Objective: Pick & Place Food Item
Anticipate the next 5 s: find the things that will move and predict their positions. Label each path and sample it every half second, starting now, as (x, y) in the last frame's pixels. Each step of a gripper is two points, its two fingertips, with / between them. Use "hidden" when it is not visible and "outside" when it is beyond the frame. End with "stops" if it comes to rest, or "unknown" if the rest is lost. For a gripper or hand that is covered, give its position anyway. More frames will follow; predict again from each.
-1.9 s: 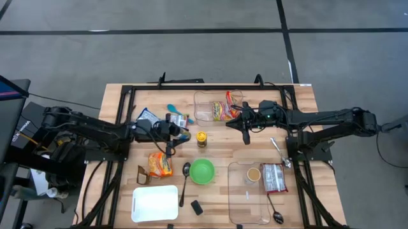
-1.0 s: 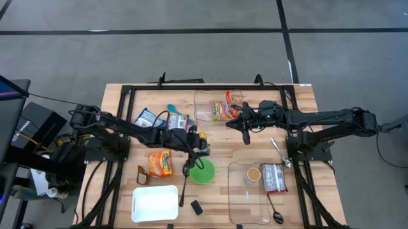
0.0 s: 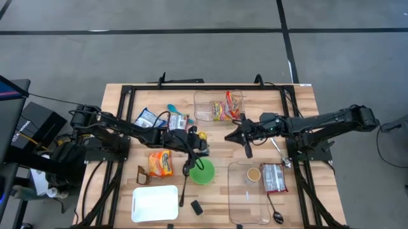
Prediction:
black-lidded spice jar: (203, 148) (205, 146) (206, 142) (213, 143) (217, 144) stops
robot's left gripper: (208, 147)/(208, 155) (208, 145)/(208, 153) (208, 141)/(208, 149) (214, 144)/(214, 151) (218, 145)/(217, 153) (218, 142)/(217, 150) (219, 142)/(219, 150) (221, 142)/(220, 149) (219, 144)/(218, 152) stops
robot's right gripper: (224, 138)/(224, 137) (224, 136)/(224, 135) (224, 136)/(224, 135) (224, 136)/(224, 135) (226, 138)/(226, 137) (226, 142)/(226, 134) (224, 143)/(223, 129) (221, 145)/(220, 131) (216, 149)/(215, 135) (216, 151)/(215, 137) (216, 151)/(215, 138)

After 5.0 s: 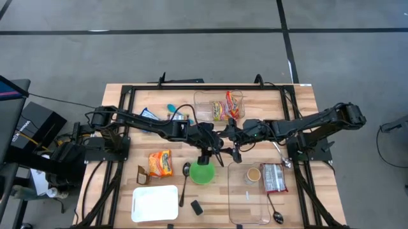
black-lidded spice jar: (218, 144) (219, 144) (219, 144) (219, 144) (220, 144) (226, 151) (234, 169) (235, 173) (236, 177) stops
robot's left gripper: (220, 145)/(219, 152) (220, 144)/(220, 152) (221, 144)/(220, 152) (220, 143)/(220, 153) (215, 138)/(214, 152) (206, 133)/(206, 146) (201, 126)/(201, 140) stops
robot's right gripper: (216, 151)/(215, 138) (216, 150)/(215, 139) (216, 150)/(215, 140) (216, 149)/(215, 140) (217, 150)/(216, 141) (223, 153)/(222, 144) (233, 176)/(231, 166) (236, 176)/(235, 166) (233, 184)/(233, 174) (232, 183)/(233, 174) (233, 181)/(233, 171)

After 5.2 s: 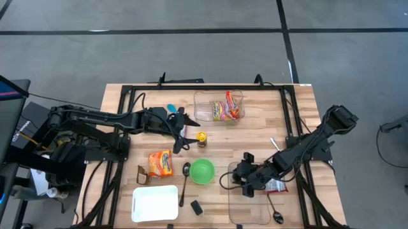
robot's left gripper: (200, 126)/(200, 140) (200, 126)/(200, 140) (200, 126)/(200, 140) (200, 126)/(200, 140) (192, 126)/(193, 139) (188, 128)/(189, 141) (188, 132)/(189, 144) (188, 131)/(189, 143) (195, 133)/(197, 145) (198, 136)/(199, 147) (200, 135)/(201, 147)
robot's right gripper: (233, 182)/(234, 171) (233, 183)/(233, 172) (234, 180)/(234, 169) (234, 162)/(234, 151) (232, 146)/(234, 135) (230, 139)/(233, 129) stops

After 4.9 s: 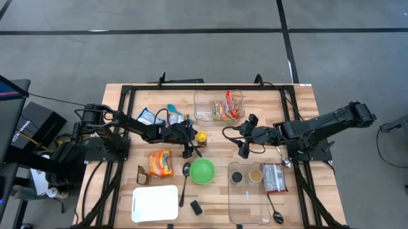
yellow-lidded spice jar: (201, 139) (201, 139) (201, 139) (201, 139) (201, 139) (201, 139) (201, 139) (201, 136) (198, 135) (194, 134) (198, 136)
robot's left gripper: (200, 135)/(201, 147) (200, 136)/(201, 147) (204, 136)/(206, 147) (203, 136)/(204, 148) (203, 138)/(204, 146) (203, 138)/(204, 146) (203, 138)/(204, 146) (204, 136)/(205, 145) (202, 128)/(203, 137) (198, 134)/(199, 143) (201, 135)/(202, 144)

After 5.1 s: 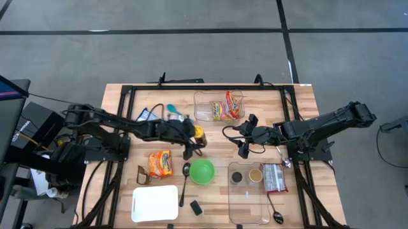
yellow-lidded spice jar: (200, 136) (213, 141) stops
robot's left gripper: (204, 137)/(204, 146) (213, 141)/(213, 151) (216, 142)/(215, 151) stops
robot's right gripper: (229, 139)/(232, 129) (229, 143)/(231, 132) (227, 144)/(228, 133) (225, 141)/(226, 130) (224, 140)/(226, 129) (224, 141)/(226, 131) (224, 141)/(226, 130) (224, 142)/(226, 129) (218, 149)/(219, 134) (214, 149)/(215, 134) (213, 150)/(214, 135)

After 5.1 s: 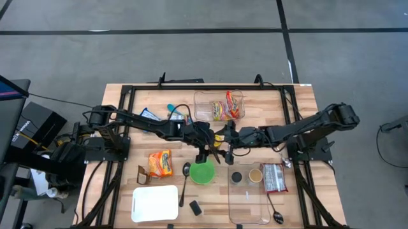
robot's left gripper: (217, 144)/(216, 153) (216, 144)/(215, 153) (216, 144)/(215, 153) (216, 144)/(215, 153) (216, 144)/(216, 154) (216, 143)/(216, 154) (216, 142)/(215, 155) (208, 139)/(207, 153) (202, 126)/(202, 138) (187, 115)/(188, 121) (176, 114)/(176, 117)

